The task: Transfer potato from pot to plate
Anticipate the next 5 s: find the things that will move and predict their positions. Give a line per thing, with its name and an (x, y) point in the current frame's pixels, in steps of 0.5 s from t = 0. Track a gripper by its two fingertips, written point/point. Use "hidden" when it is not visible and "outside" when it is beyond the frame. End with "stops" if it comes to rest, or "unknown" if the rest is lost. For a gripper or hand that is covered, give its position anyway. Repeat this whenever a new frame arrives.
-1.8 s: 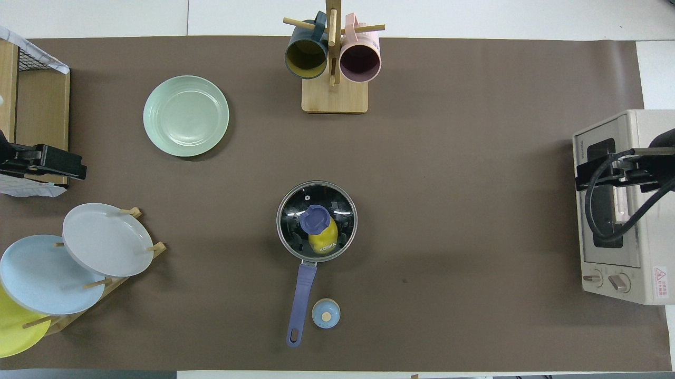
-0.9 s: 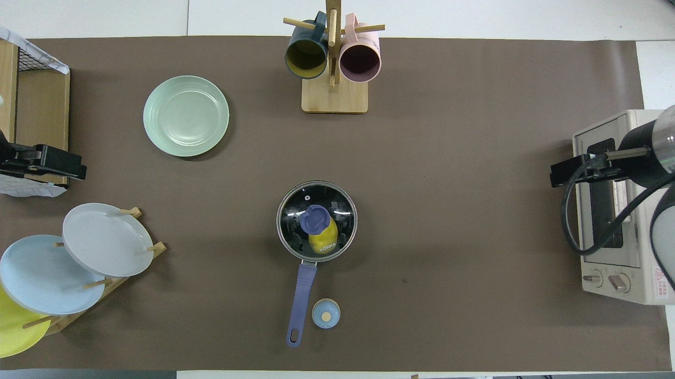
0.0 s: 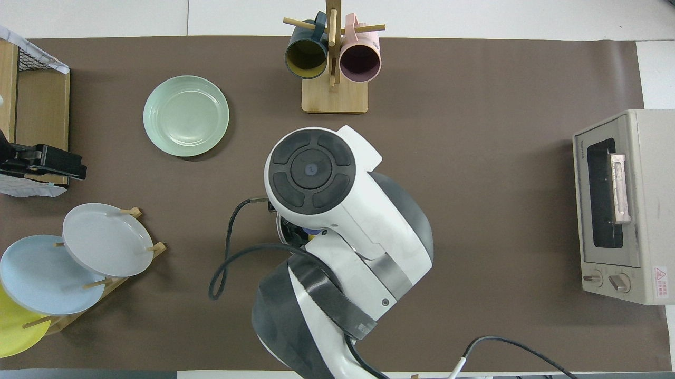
glass lid with blue knob: (316, 220) (316, 220) hidden hidden hidden (316, 219) (350, 187) (421, 158) (470, 168) (493, 185) (491, 197)
robot's left gripper: (79, 171)/(21, 170) (79, 171)/(21, 170) (79, 171)/(21, 170) (79, 171)/(21, 170) (79, 171)/(21, 170) (79, 171)/(21, 170) (79, 172)/(22, 171) (148, 187)/(92, 182) (260, 202)/(208, 203) (328, 218)/(284, 224) (339, 215)/(300, 225)
robot's right gripper: (343, 204)/(293, 206) (335, 210)/(289, 214) (337, 213)/(294, 218) (337, 214)/(294, 221) (337, 216)/(297, 223) (330, 217)/(301, 222) (360, 184)/(328, 191) (440, 148)/(409, 156) (512, 149)/(484, 158) (511, 180)/(485, 187) (508, 191)/(483, 199)

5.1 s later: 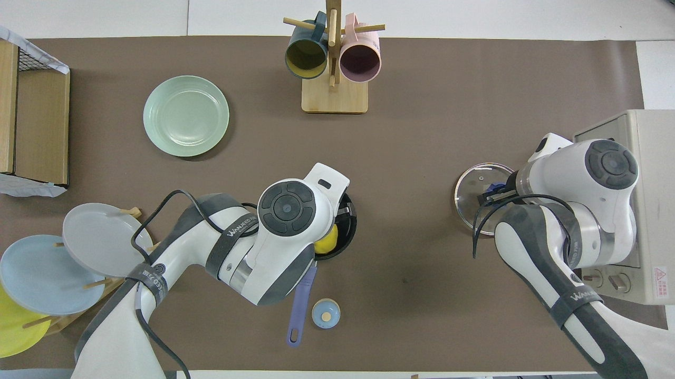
yellow potato: (323, 233) (323, 233) (323, 233) (321, 234) (321, 234) (317, 227) (294, 205) (236, 163) (172, 121) (172, 116) (182, 121)
robot's left gripper: (339, 214)/(301, 224) (338, 215)/(301, 226) (336, 223)/(300, 234) (337, 225)/(303, 236) (332, 226)/(308, 234) (330, 220)/(305, 228) (314, 201)/(288, 209) (252, 150)/(223, 160) (178, 107)/(150, 118) (181, 105)/(156, 112) (192, 111)/(168, 117)
robot's right gripper: (508, 192)/(483, 199) (526, 172)/(487, 183) (583, 160)/(532, 169) (620, 172)/(565, 178) (620, 178)/(564, 184) (636, 178)/(580, 182) (635, 178)/(578, 182) (639, 177)/(582, 180) (647, 175)/(590, 178) stops

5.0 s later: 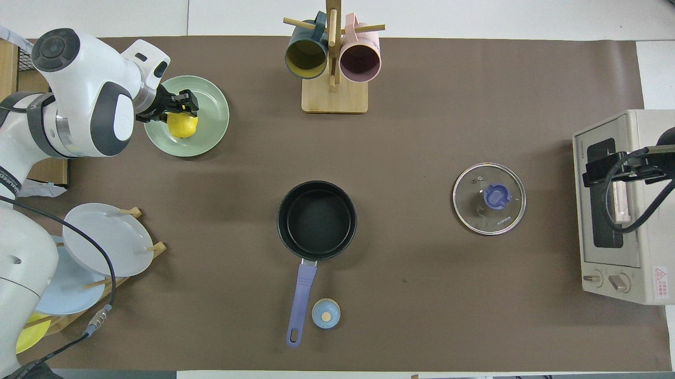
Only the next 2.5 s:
yellow potato: (182, 121) (187, 121) (210, 119) stops
robot's left gripper: (192, 111)/(168, 117) (196, 111)/(166, 118) (170, 94)/(130, 104) (99, 100)/(48, 112) (78, 153)/(20, 159) (90, 178)/(33, 182)

